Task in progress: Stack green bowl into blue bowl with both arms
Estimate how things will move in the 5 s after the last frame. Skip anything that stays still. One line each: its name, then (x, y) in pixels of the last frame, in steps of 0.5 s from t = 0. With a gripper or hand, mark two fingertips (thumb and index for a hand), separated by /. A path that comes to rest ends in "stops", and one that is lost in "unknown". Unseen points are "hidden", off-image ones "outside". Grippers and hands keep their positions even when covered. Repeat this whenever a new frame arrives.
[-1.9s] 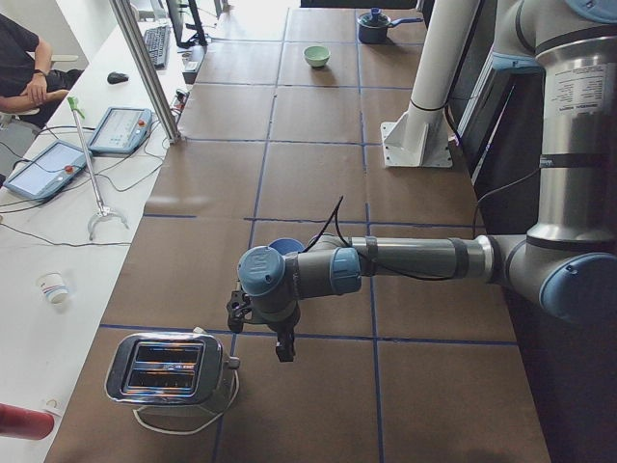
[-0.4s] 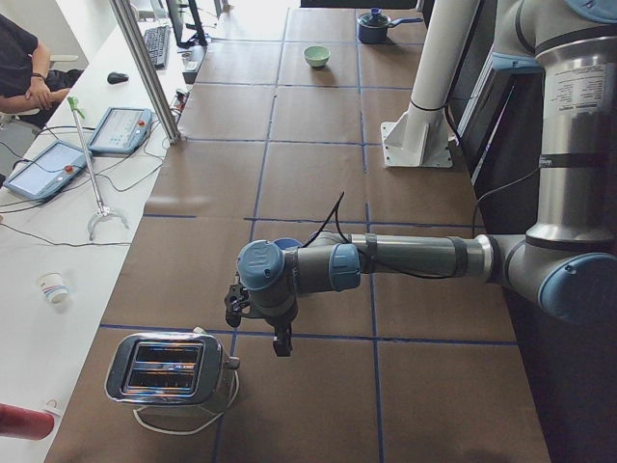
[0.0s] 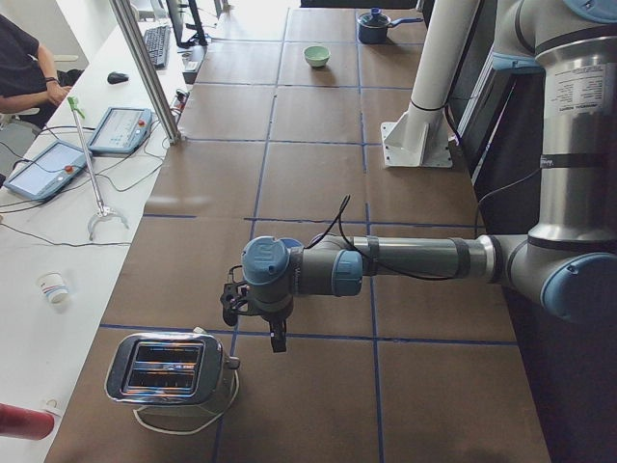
blue bowl: (286, 256) hidden hidden (286, 256) (286, 257) (285, 243) (283, 204) (281, 166) (282, 138) (289, 132) (296, 133)
hand on the right: (50, 98)/(60, 105) (42, 89)/(51, 97) (38, 85)/(47, 93) (43, 91)/(54, 100) (50, 92)/(59, 101) (56, 91)/(63, 99) (60, 88)/(68, 95) (64, 85)/(72, 90) outside outside outside
robot's left gripper: (282, 344)/(281, 308) (282, 326)/(279, 293) (289, 300)/(285, 272) (290, 289)/(288, 263) (288, 286)/(287, 264) (289, 269)/(289, 267) (287, 219)/(287, 217) (287, 158)/(287, 157) (291, 144)/(290, 144) (300, 142)/(300, 141) (305, 143)/(305, 142)
robot's right gripper: (313, 4)/outside (312, 4)/outside (312, 4)/outside (312, 4)/outside (313, 4)/outside (312, 4)/outside (311, 3)/outside (309, 7)/(309, 2) (304, 22)/(306, 17) (304, 30)/(307, 26) (305, 32)/(308, 27)

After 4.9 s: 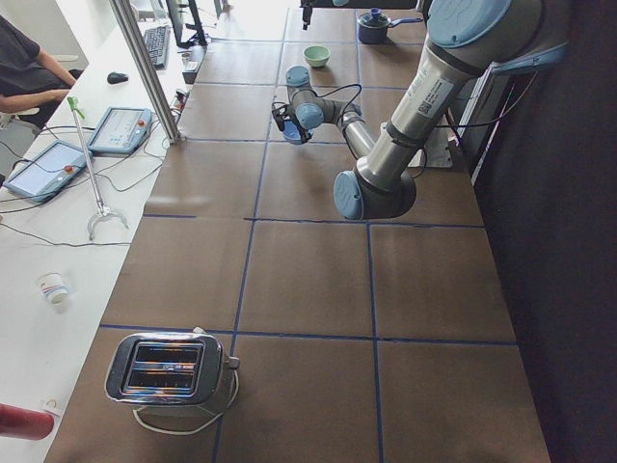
green bowl: (316, 56) (316, 56) (316, 56) (316, 56) (313, 55) (310, 53) (307, 52) (306, 71) (306, 90) (305, 107) (302, 119)
robot's left gripper: (305, 143)/(304, 142) (304, 145)/(298, 132) (289, 135)/(278, 117) (283, 135)/(273, 116) (281, 139)/(271, 119) (280, 144)/(270, 124) (275, 169)/(272, 147) (266, 203)/(269, 180) (267, 216)/(270, 193) (268, 236)/(273, 212) (270, 261)/(277, 235)
robot's right gripper: (305, 32)/(308, 27) (305, 33)/(308, 28) (307, 44)/(309, 38) (311, 53)/(314, 48) (311, 55)/(314, 51) (312, 53)/(312, 52) (308, 50)/(308, 50) (301, 53)/(301, 53) (302, 78)/(302, 78) (305, 103)/(305, 102) (302, 116)/(302, 115)

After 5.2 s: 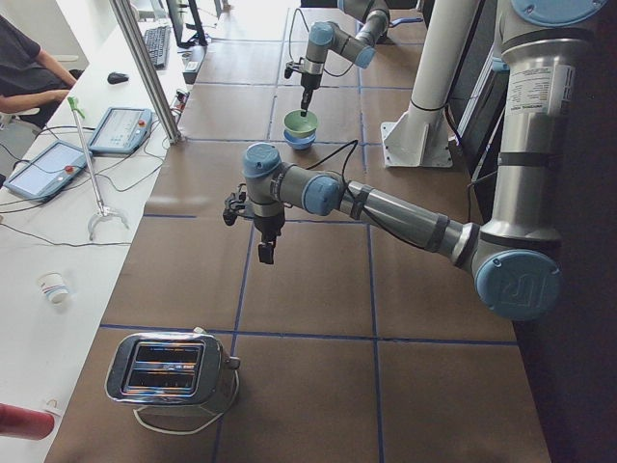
robot's left gripper: (270, 264)/(277, 238) (271, 266)/(278, 239) (271, 266)/(278, 240) (271, 266)/(278, 240) (271, 268)/(277, 241) (272, 274)/(277, 248) (265, 276)/(271, 248) (270, 291)/(273, 263) (269, 324)/(275, 293) (276, 337)/(281, 304) (279, 333)/(283, 300)
robot's right gripper: (302, 117)/(303, 116) (302, 116)/(302, 116) (302, 116)/(302, 115) (300, 117)/(302, 111) (296, 112)/(300, 102) (291, 76)/(293, 66) (290, 46)/(288, 34) (295, 17)/(294, 8) (297, 15)/(296, 8) (302, 16)/(301, 9) (309, 15)/(309, 9)

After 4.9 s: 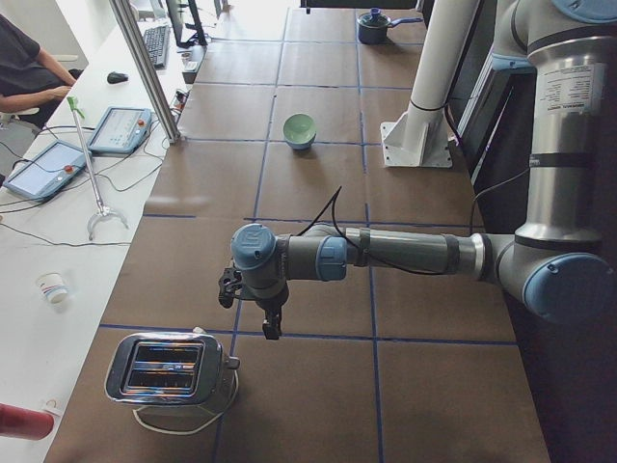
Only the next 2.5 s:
robot's left gripper: (279, 333)/(283, 299) (280, 337)/(285, 303) (278, 337)/(284, 303) (276, 336)/(281, 302) (276, 344)/(280, 308) (276, 346)/(281, 310)
robot's right gripper: (308, 16)/(308, 9) (309, 7)/(310, 1) (310, 2)/outside stops

